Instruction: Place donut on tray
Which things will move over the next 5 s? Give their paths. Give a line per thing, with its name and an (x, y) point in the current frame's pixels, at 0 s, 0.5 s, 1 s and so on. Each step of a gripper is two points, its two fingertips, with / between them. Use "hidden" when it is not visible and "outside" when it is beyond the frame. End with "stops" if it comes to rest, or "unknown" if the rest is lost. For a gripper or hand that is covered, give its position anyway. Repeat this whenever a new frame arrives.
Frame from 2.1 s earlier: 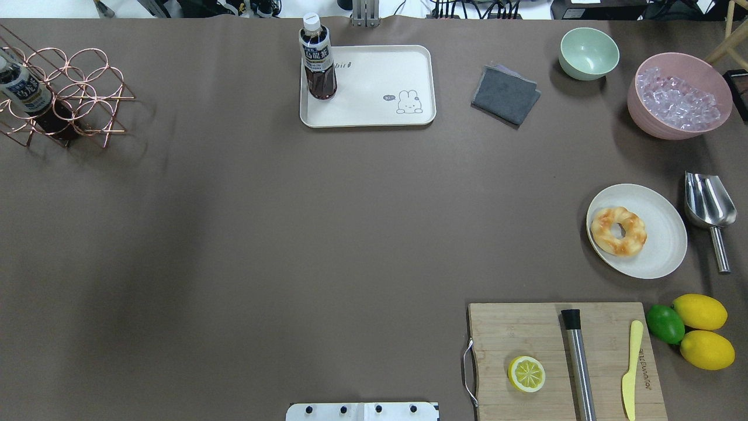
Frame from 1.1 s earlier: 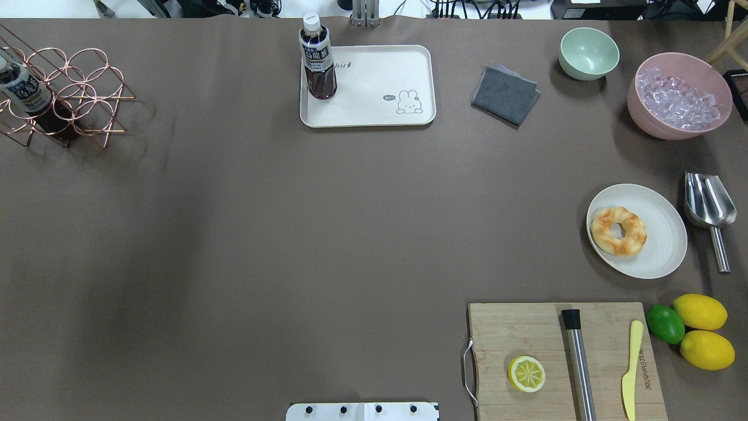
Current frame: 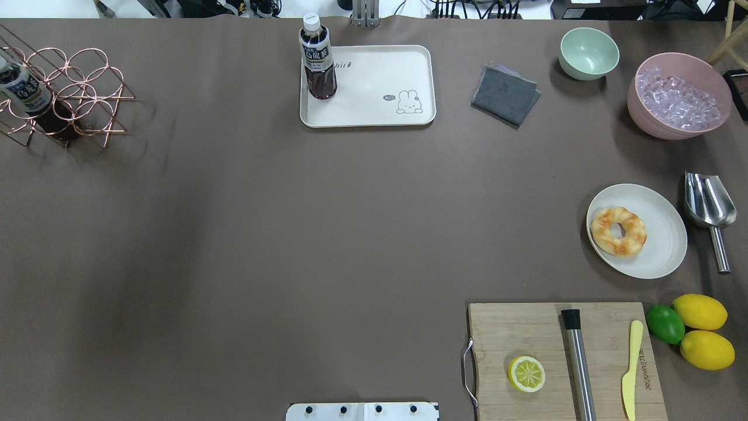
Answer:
black robot gripper: outside outside (690, 202)/(693, 205) (667, 216)/(669, 218) (662, 221)/(664, 224) (662, 227)/(664, 230) (658, 229)/(662, 231) (658, 231)/(662, 233) (660, 234)/(664, 237) (669, 240)/(671, 241) (666, 238)/(669, 240)

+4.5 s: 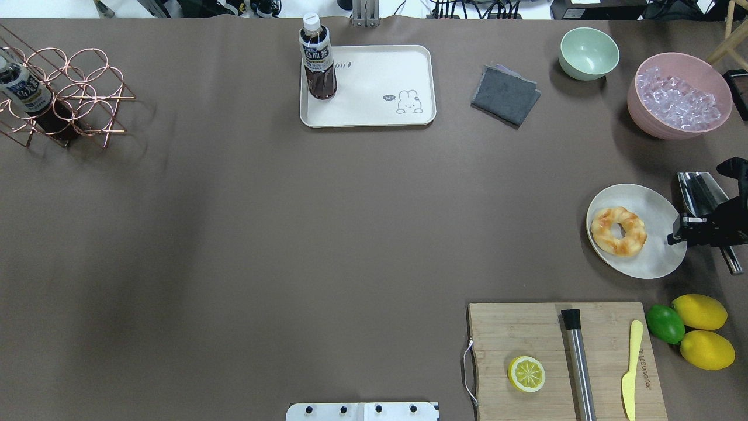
round white plate: (637, 230) (625, 231) (616, 218) (576, 176) (518, 140) (470, 134) (442, 113) (421, 90) (400, 73) (386, 72) (381, 78)
golden donut: (618, 232) (606, 233) (596, 220) (556, 179) (500, 142) (453, 136) (426, 115) (406, 93) (386, 75) (373, 74) (369, 76)
black robot gripper: (669, 240)/(671, 241) (666, 238)/(669, 240) (661, 223)/(663, 225) (620, 184)/(623, 186) (561, 148)/(563, 151) (512, 141)/(514, 144) (484, 120)/(486, 122) (462, 98)/(465, 100) (440, 81)/(443, 83) (424, 81)/(427, 83) (413, 76)/(419, 81)

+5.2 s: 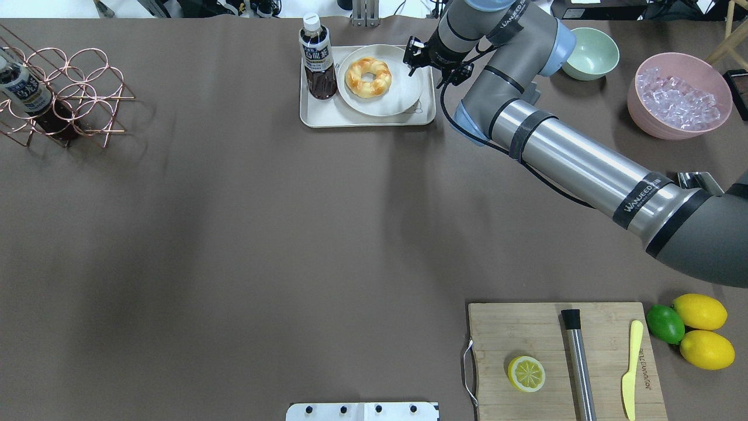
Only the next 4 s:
black robot gripper: (410, 74)/(417, 80) (428, 60)/(435, 63) (500, 83)/(506, 84) (604, 126)/(611, 125) (695, 164)/(701, 163) outside outside outside outside

